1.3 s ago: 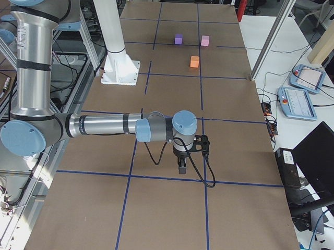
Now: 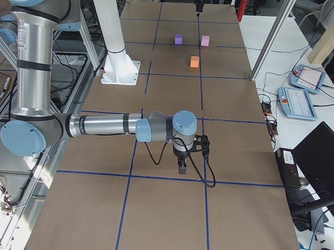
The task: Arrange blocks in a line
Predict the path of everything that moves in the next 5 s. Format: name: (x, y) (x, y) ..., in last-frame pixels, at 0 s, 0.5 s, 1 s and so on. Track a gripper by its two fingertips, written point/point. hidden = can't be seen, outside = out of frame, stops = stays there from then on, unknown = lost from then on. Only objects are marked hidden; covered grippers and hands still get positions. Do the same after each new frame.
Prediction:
orange block: (195, 62) (195, 62) (195, 62) (195, 62) (195, 62) (195, 61) (193, 48) (192, 41) stops
right gripper: (198, 16)/(198, 15) (196, 36)/(197, 34) (195, 54)/(195, 51) (195, 61)/(195, 58) (194, 62)/(195, 59) (194, 63)/(195, 60) (192, 50)/(194, 46) (192, 41)/(194, 38) (194, 38)/(195, 35) (196, 35)/(196, 32) (197, 23)/(197, 21)

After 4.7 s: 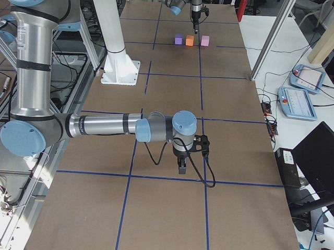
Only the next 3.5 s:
right gripper: (196, 34)/(196, 31) (198, 15)/(198, 13) outside outside outside outside outside outside

